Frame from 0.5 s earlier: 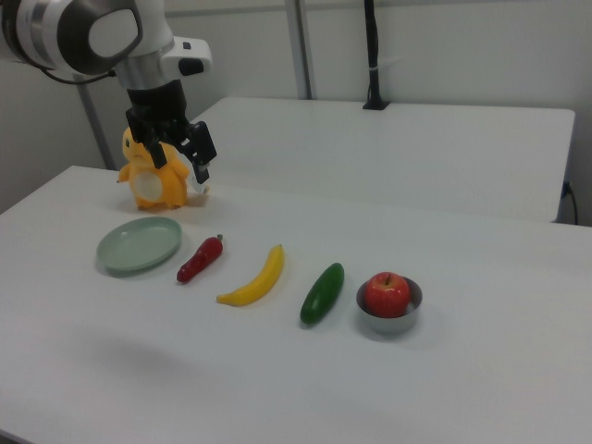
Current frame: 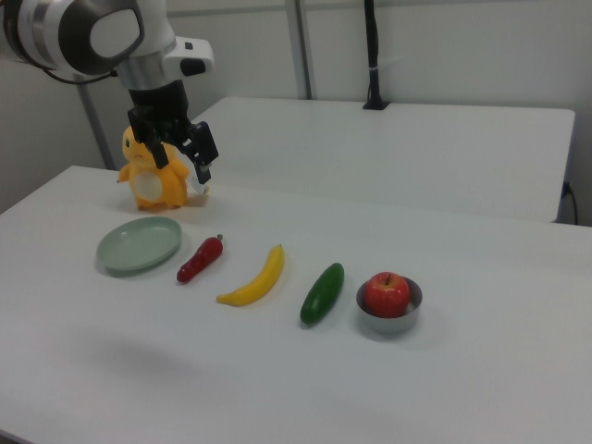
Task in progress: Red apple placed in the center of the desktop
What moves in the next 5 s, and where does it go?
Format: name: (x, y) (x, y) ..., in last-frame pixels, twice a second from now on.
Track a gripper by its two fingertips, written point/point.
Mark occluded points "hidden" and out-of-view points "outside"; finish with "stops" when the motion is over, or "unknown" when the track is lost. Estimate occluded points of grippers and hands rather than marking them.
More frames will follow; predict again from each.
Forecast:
gripper: (205, 180)/(166, 167) (205, 180)/(167, 167) (215, 185)/(173, 174) (282, 188)/(235, 182) (379, 207)/(332, 201) (411, 245)/(365, 238) (412, 270)/(368, 263) (408, 285)/(364, 277) (407, 294)/(367, 288) (406, 293)/(369, 288) (407, 289)/(370, 284)

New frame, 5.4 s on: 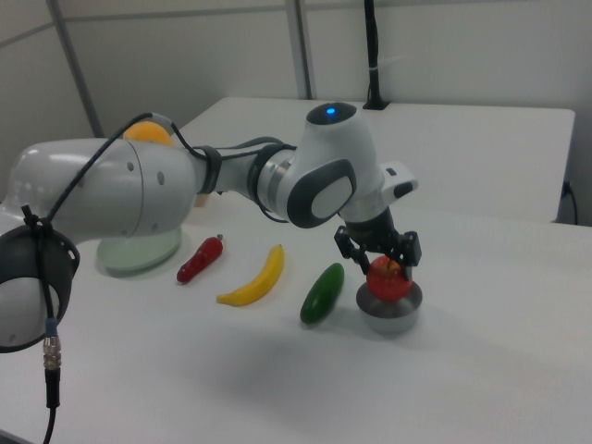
red apple: (388, 278) (309, 270) (229, 261) (169, 293) (165, 328) (190, 342) (203, 352) (201, 354) stops
gripper: (407, 276)/(370, 271) (373, 229)/(335, 226) (266, 228)/(225, 224) (187, 286)/(144, 279) (190, 337)/(149, 332) (220, 339)/(183, 336) (223, 346)/(186, 342) (224, 346)/(182, 339) (221, 273)/(178, 266) (187, 183)/(144, 174) (183, 180)/(147, 168)

